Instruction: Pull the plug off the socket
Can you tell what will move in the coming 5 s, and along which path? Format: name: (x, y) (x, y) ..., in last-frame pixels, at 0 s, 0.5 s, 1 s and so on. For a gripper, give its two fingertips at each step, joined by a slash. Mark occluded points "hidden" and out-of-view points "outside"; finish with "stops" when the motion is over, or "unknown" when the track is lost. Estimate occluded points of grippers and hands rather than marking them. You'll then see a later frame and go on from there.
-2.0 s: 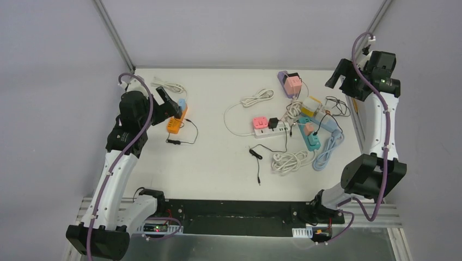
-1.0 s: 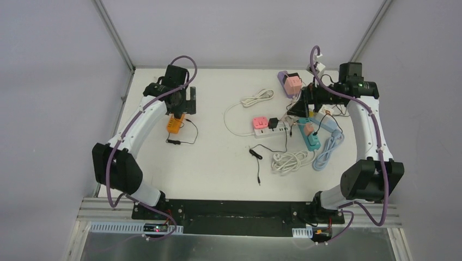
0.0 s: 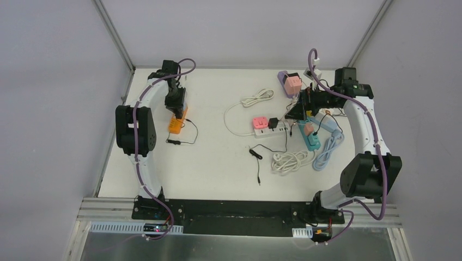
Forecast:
orange power strip: (178, 119) (188, 123) (210, 131) (216, 136) (217, 137) stops
light blue plug adapter: (183, 105) (193, 110) (218, 119) (225, 124) stops
black plug with thin cord: (178, 113) (188, 118) (211, 126) (217, 131) stops
robot's left gripper: (180, 111)/(182, 111) (190, 115)/(193, 116) (215, 124)/(218, 127) (221, 130)/(223, 133) (218, 132)/(227, 139) (207, 119)/(224, 130) (198, 125)/(215, 134) (199, 127)/(216, 134) (202, 125)/(218, 132) (203, 126)/(217, 132) (202, 129)/(215, 134)
robot's right gripper: (285, 116)/(294, 109) (278, 116)/(285, 115) (259, 110)/(264, 118) (246, 108)/(251, 116) (254, 114)/(259, 106) (266, 126)/(261, 109) (246, 131)/(238, 113) (231, 131)/(222, 114) (230, 129)/(221, 114) (229, 128)/(222, 115) (230, 131)/(223, 121)

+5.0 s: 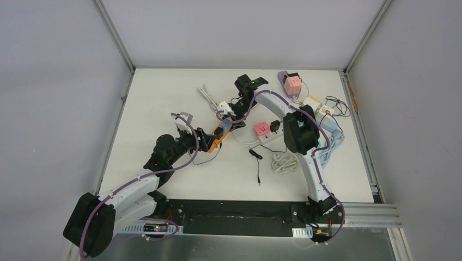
orange power strip: (219, 138) (219, 138) (218, 140) (217, 142) (217, 143) (217, 145) (215, 148) stops
light blue plug adapter: (225, 125) (225, 125) (226, 127) (227, 130) (227, 130) (227, 131) (226, 133) (225, 135) stops
black plug with thin cord: (219, 133) (219, 133) (218, 135) (217, 137) (217, 138) (218, 139) (216, 142) (215, 142) (215, 144) (214, 144) (214, 140)
robot's left gripper: (203, 130)/(215, 134) (205, 130)/(218, 138) (211, 130)/(221, 138) (219, 131)/(223, 134) (221, 132)/(224, 135) (221, 134)/(224, 137) (216, 136)/(220, 139) (216, 138)/(219, 139) (215, 139)/(219, 141) (215, 138)/(219, 140) (213, 134)/(217, 135)
robot's right gripper: (230, 131)/(223, 121) (228, 129)/(224, 123) (229, 132)/(226, 127) (229, 132)/(226, 128) (229, 133)/(227, 128) (229, 134)/(227, 129) (228, 137)/(225, 133) stops

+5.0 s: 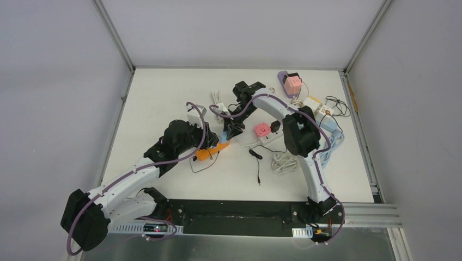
orange power strip: (213, 150) (215, 133) (216, 128) stops
light blue plug adapter: (224, 137) (226, 126) (226, 122) stops
black plug with thin cord: (214, 140) (199, 145) (173, 133) (151, 112) (149, 90) (151, 92) stops
robot's left gripper: (213, 134)/(217, 135) (196, 138)/(200, 139) (170, 128)/(175, 127) (146, 105)/(149, 103) (142, 77)/(146, 76) (148, 84)/(152, 82) (140, 88)/(155, 80) (153, 103)/(166, 93) (168, 125)/(180, 117) (167, 127)/(179, 119) (168, 127)/(181, 120)
robot's right gripper: (228, 139)/(225, 135) (229, 128)/(228, 123) (233, 128)/(232, 117) (232, 119)/(233, 105) (243, 115)/(246, 105) (245, 116)/(248, 107) (245, 118)/(248, 109) (242, 117)/(246, 111) (230, 120)/(240, 116) (220, 122)/(235, 116) (221, 118)/(233, 114)

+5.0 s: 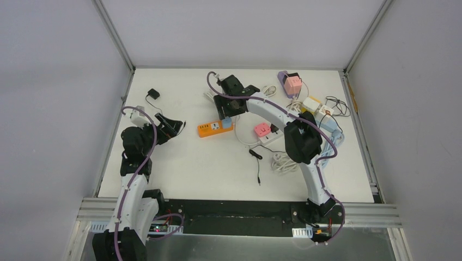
orange power strip: (215, 128) (215, 128) (216, 130) (218, 139) (219, 146) stops
light blue plug adapter: (227, 122) (227, 123) (228, 124) (228, 129) (227, 133) (227, 131) (227, 128) (226, 127) (223, 125) (222, 121) (222, 120)
robot's left gripper: (168, 127)/(181, 120) (171, 127)/(184, 121) (180, 130)/(192, 126) (192, 134)/(207, 135) (203, 139)/(217, 140) (210, 139)/(221, 139) (202, 129)/(215, 129) (198, 122)/(213, 122) (208, 123)/(220, 122) (212, 124)/(222, 125) (214, 121)/(223, 123)
robot's right gripper: (221, 118)/(233, 114) (220, 122)/(232, 119) (222, 122)/(229, 119) (223, 130)/(228, 125) (223, 133)/(226, 127) (224, 132)/(226, 126) (223, 126)/(226, 121) (222, 126)/(225, 127) (218, 118)/(220, 121) stops

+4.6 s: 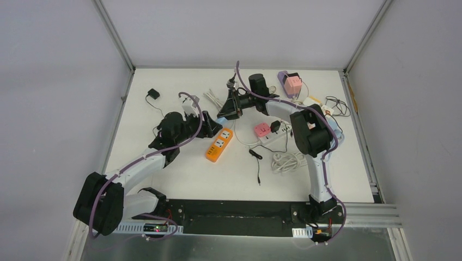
light blue plug adapter: (222, 121) (222, 120) (222, 120) (222, 120) (221, 120) (208, 122) (196, 124) (180, 119) (169, 109) (165, 104) (162, 103)
robot's left gripper: (212, 123)/(222, 125) (215, 121)/(223, 123) (221, 121)/(223, 122) (221, 121)/(224, 122) (219, 122)/(223, 123) (216, 128)/(220, 129) (207, 131)/(211, 131) (180, 122)/(183, 120) (168, 111)/(171, 108) (161, 106)/(167, 99) (156, 106)/(165, 101)
robot's right gripper: (217, 117)/(219, 120) (217, 117)/(218, 120) (216, 116)/(218, 119) (217, 116)/(218, 119) (216, 117)/(218, 119) (215, 118)/(221, 125) (218, 122)/(224, 127) (220, 123)/(227, 126) (224, 123)/(232, 125) (229, 121)/(236, 122) (242, 119)/(249, 115)

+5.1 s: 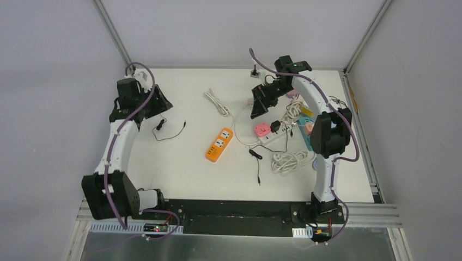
orange power strip: (219, 145) (219, 145) (219, 145) (219, 145) (219, 145) (219, 145) (210, 128) (198, 106) (189, 96) (184, 96) (184, 96)
robot's left gripper: (162, 107)/(172, 103) (161, 120)/(177, 115) (201, 131)/(215, 133) (207, 132)/(223, 138) (211, 136)/(224, 143) (217, 138)/(230, 144) (215, 142)/(222, 145) (201, 112)/(207, 114) (181, 94)/(188, 96) (169, 90)/(186, 90) (170, 105)/(189, 104)
robot's right gripper: (251, 118)/(258, 111) (267, 113)/(276, 101) (271, 126)/(277, 115) (279, 133)/(289, 125) (304, 130)/(316, 127) (301, 125)/(312, 124) (301, 128)/(312, 125) (301, 127)/(312, 125) (303, 127)/(315, 124) (304, 127)/(317, 124) (305, 130)/(317, 127)

